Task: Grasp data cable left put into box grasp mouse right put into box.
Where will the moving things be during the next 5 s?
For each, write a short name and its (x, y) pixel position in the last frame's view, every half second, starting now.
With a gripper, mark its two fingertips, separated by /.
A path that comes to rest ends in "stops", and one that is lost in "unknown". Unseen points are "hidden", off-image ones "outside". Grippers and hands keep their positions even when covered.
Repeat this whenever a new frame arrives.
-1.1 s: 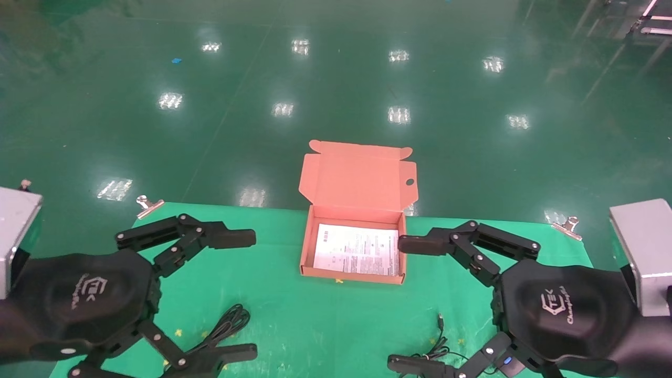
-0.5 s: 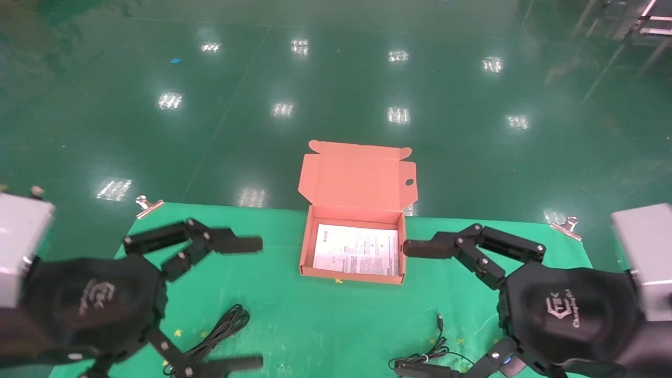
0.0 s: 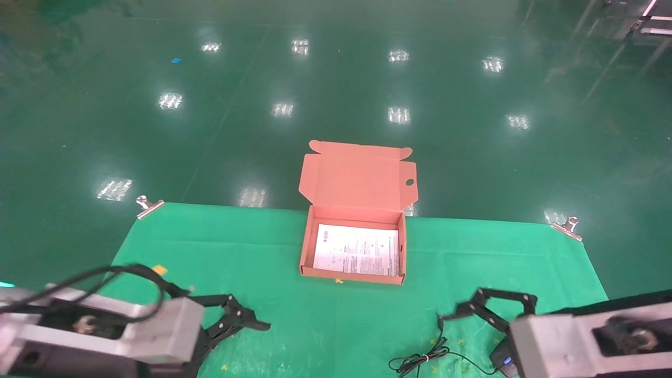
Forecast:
coiled black data cable: (208, 340) (208, 340) (208, 340) (208, 340) (208, 340) (208, 340) (208, 339) (208, 338) (204, 281) (243, 195) (257, 174)
black wired mouse: (508, 356) (508, 356) hidden hidden (508, 356) (508, 356) (507, 354) (504, 353) (461, 261) (444, 205) (413, 179)
robot's left gripper: outside/(257, 341) outside/(233, 337) (205, 374)/(210, 328) (207, 366)/(204, 324) (207, 368)/(203, 328) (207, 368)/(202, 330) (208, 362)/(205, 336) (207, 356)/(206, 345) (195, 316)/(195, 310) (234, 208)/(234, 202) (265, 164)/(265, 158)
robot's right gripper: outside/(465, 343) outside/(491, 341) outside/(471, 335) (468, 374)/(444, 332) (455, 369)/(434, 329) (451, 366)/(433, 329) (446, 359)/(435, 335) (442, 351)/(437, 342) (460, 300)/(459, 297) (450, 159)/(449, 156) (383, 116)/(383, 113)

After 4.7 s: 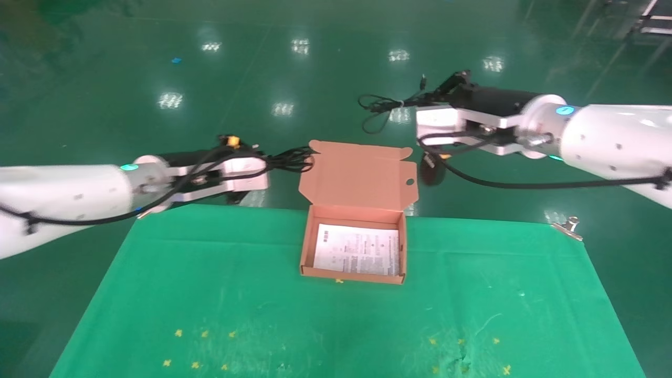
coiled black data cable: (268, 165) (250, 180) (232, 194) (228, 201) (226, 205) (232, 208) (289, 215) (334, 225) (344, 230) stops
black wired mouse: (433, 168) (400, 186) (368, 203) (355, 218) (348, 233) (344, 247) (347, 252) stops
robot's left gripper: (253, 183)/(253, 177) (263, 163)/(263, 158) (231, 197)/(231, 192) (211, 211)/(211, 206) (210, 211)/(211, 206) (225, 213)/(225, 208) (276, 216)/(277, 211) (324, 228)/(325, 224) (336, 235)/(337, 230) (334, 235)/(336, 227) (318, 195)/(319, 176)
robot's right gripper: (422, 126)/(422, 124) (368, 120)/(368, 118) (356, 155)/(356, 153) (338, 180)/(338, 178) (348, 200)/(349, 198) (355, 209)/(356, 206) (380, 203)/(385, 189) (419, 193)/(431, 161) (425, 194)/(440, 156) (425, 194)/(440, 155) (431, 178)/(445, 137)

